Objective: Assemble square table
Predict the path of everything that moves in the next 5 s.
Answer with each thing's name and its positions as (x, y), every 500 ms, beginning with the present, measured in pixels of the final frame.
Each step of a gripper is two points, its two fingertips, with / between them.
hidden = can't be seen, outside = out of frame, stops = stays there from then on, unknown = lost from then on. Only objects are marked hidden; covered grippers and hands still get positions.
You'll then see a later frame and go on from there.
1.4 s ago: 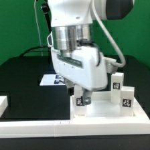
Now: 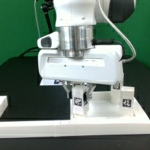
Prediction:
gripper: (74, 98)/(85, 100) (77, 97)/(79, 102) (79, 97)/(79, 102) (74, 95)/(92, 103) (67, 99)/(95, 100) (74, 99)/(86, 100) (74, 98)/(82, 101) (76, 97)/(75, 102) (76, 96)/(81, 103) (70, 98)/(85, 103) (63, 99)/(89, 100)

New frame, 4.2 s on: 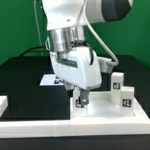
white square tabletop: (102, 106) (102, 106) (102, 106) (102, 106) (102, 106) (102, 106) (102, 106) (102, 106) (102, 106) (101, 105) (101, 101)
gripper: (72, 97)/(83, 103) (67, 99)/(88, 102) (64, 99)/(89, 100) (71, 99)/(81, 101) (73, 97)/(77, 101) (78, 98)/(74, 103) (76, 95)/(86, 103) (69, 100)/(92, 102) (76, 100)/(85, 102) (76, 98)/(77, 103) (80, 98)/(75, 103)

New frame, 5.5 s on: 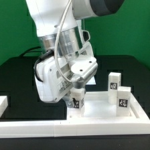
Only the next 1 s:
gripper: (80, 97)/(73, 104) (88, 82)/(77, 93) (94, 67)/(83, 76)

